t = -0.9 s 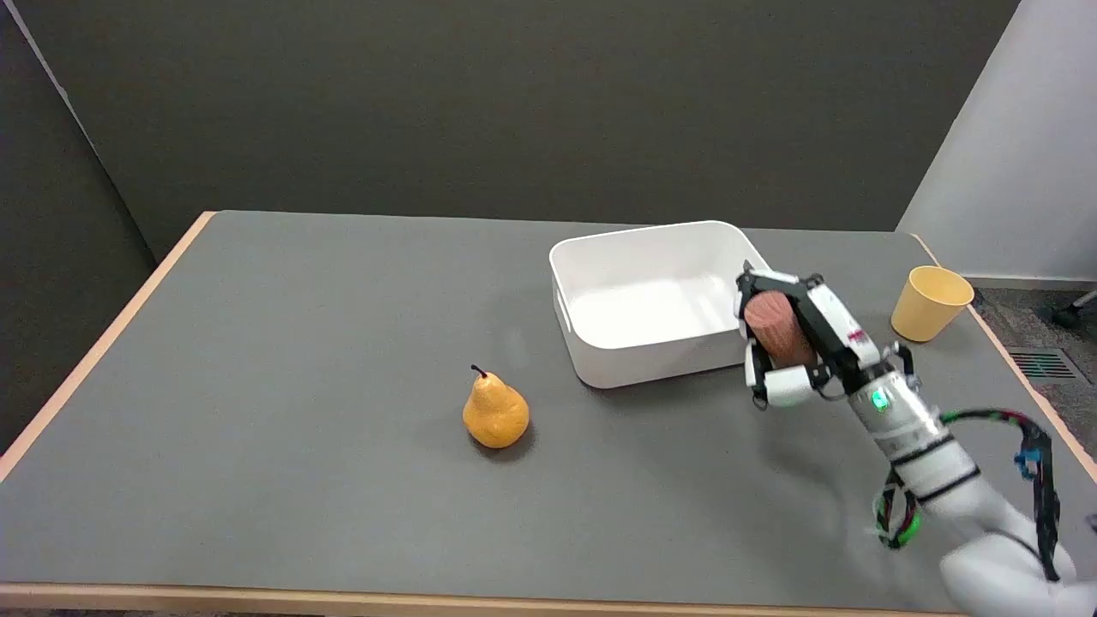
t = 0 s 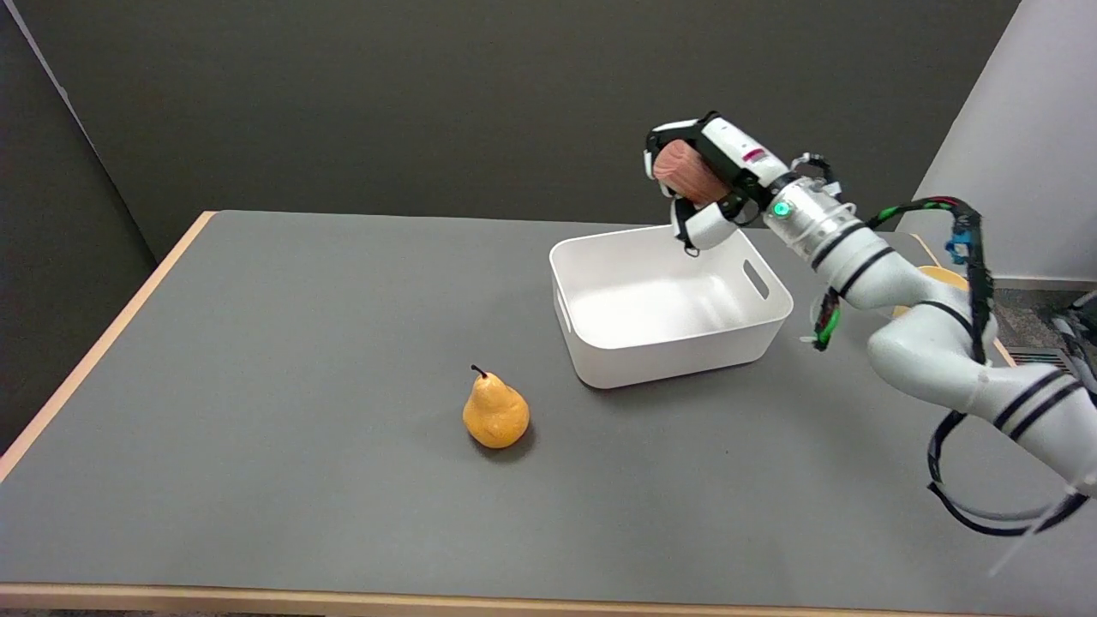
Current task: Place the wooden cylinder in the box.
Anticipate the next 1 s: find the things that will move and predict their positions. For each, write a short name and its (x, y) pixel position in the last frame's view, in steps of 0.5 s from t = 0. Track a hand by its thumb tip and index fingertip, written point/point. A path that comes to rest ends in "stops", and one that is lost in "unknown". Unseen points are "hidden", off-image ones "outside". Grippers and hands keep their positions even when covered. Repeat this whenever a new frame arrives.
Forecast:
wooden cylinder: (689, 173) (674, 219) (645, 278)
robot hand: (674, 199)/(650, 173) (662, 243)/(638, 218) (634, 248)/(631, 195)

